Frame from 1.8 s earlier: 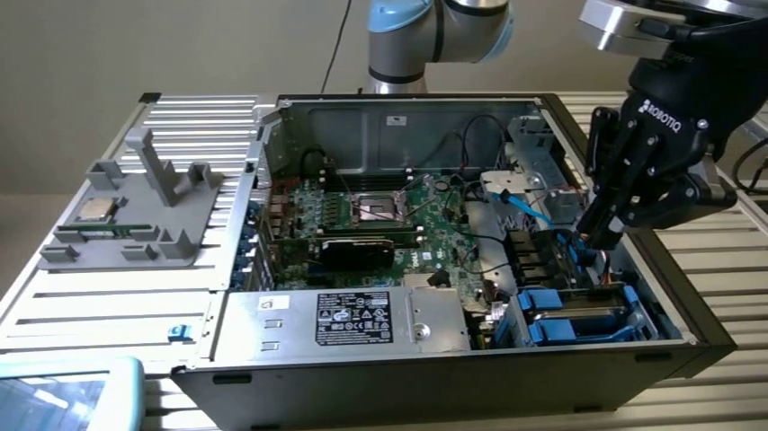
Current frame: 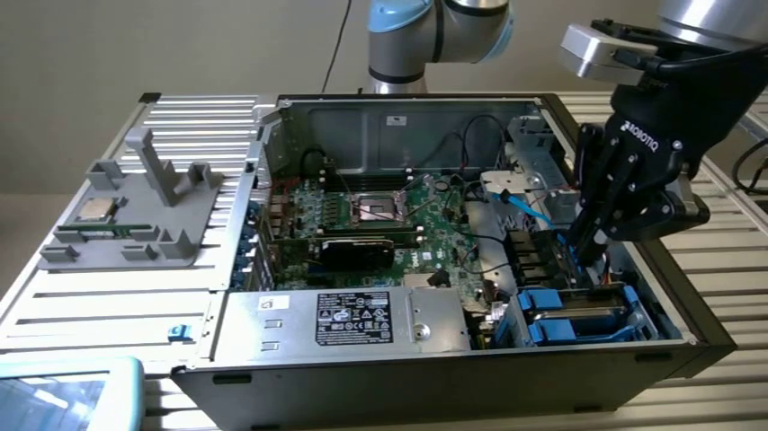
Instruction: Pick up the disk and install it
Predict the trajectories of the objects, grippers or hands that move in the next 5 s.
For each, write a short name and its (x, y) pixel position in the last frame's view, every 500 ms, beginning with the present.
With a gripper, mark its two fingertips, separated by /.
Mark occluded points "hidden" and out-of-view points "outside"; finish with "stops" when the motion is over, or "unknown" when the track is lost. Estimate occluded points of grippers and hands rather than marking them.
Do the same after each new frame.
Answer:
gripper: (586, 244)/(595, 257) (584, 246)/(592, 259) (582, 248)/(590, 260) (582, 249)/(589, 261) (584, 253)/(587, 258) (584, 253)/(587, 258) (584, 253)/(587, 258) (584, 253)/(587, 258) (585, 255)/(587, 260) (585, 256)/(587, 262) (587, 264)/(590, 269)

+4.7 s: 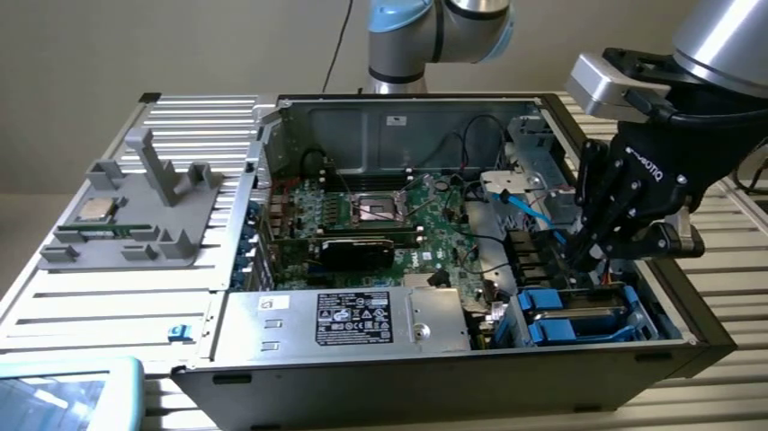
gripper: (586, 260)/(589, 265) (587, 267)/(589, 272) (587, 276)/(590, 281) (585, 280)/(588, 285) stops

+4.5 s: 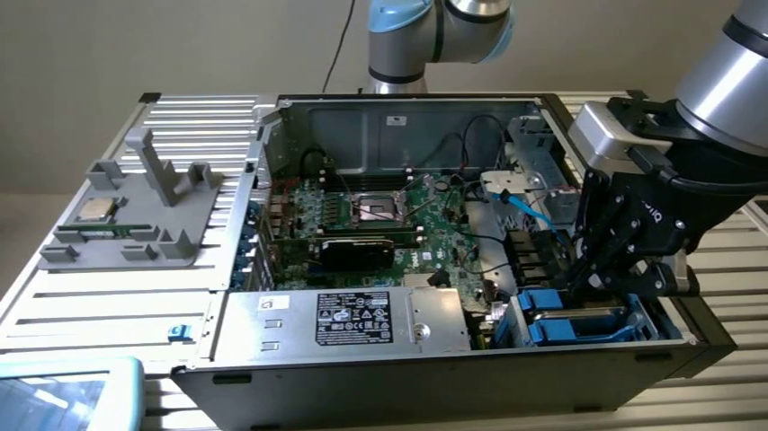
gripper: (585, 285)/(587, 290) (584, 285)/(587, 291) (584, 285)/(587, 291) (584, 286)/(587, 291) (584, 287)/(587, 292) (584, 288)/(586, 293) (584, 288)/(586, 293) (583, 286)/(587, 295) (587, 277)/(593, 290) (598, 262)/(606, 275) (611, 251)/(619, 264)

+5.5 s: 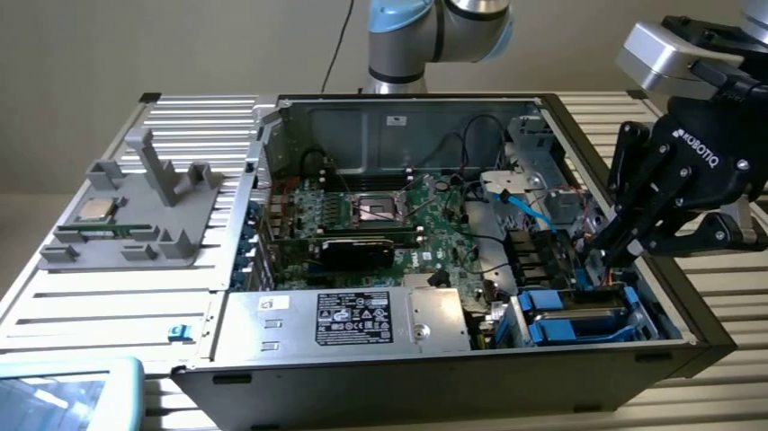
gripper: (617, 249)/(625, 262) (617, 249)/(625, 262) (617, 249)/(625, 262) (617, 249)/(625, 262) (621, 255)/(622, 256) (621, 255)/(621, 256) (623, 257)/(623, 258) (625, 260)/(625, 260) (626, 262)/(627, 262) stops

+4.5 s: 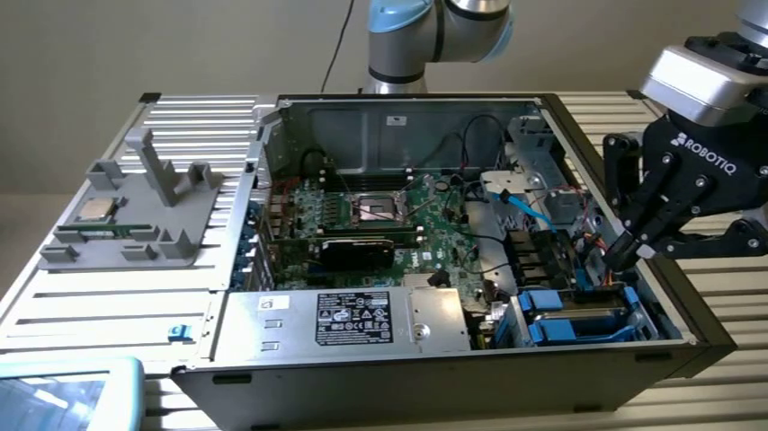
gripper: (629, 264)/(629, 264) (631, 266)/(631, 266) (633, 268)/(634, 268) (635, 269)/(636, 270) (637, 270)/(638, 271) (639, 270)/(640, 271) (640, 270)/(641, 271) (642, 270)/(643, 270) (640, 267)/(641, 267) (632, 255)/(633, 255) (628, 248)/(628, 248)

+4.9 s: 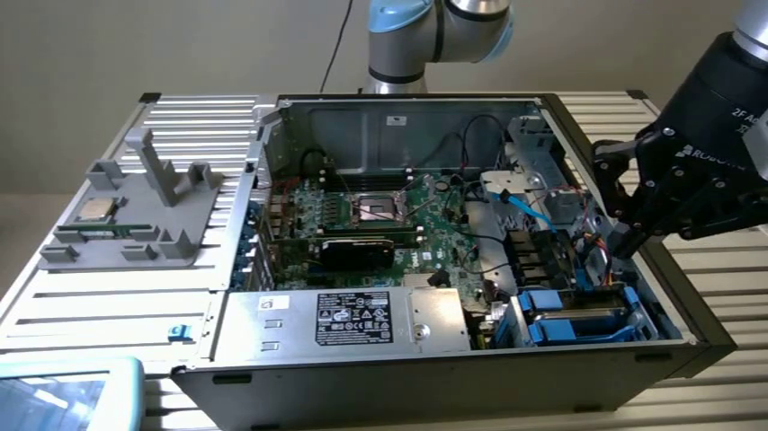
gripper: (628, 249)/(629, 249) (626, 247)/(627, 247) (625, 246)/(625, 246) (623, 244)/(623, 244) (621, 243)/(622, 243) (619, 242)/(619, 242) (615, 243)/(616, 243) (610, 249)/(611, 249) (607, 259)/(607, 260) (603, 269)/(604, 269) (598, 278)/(599, 278)

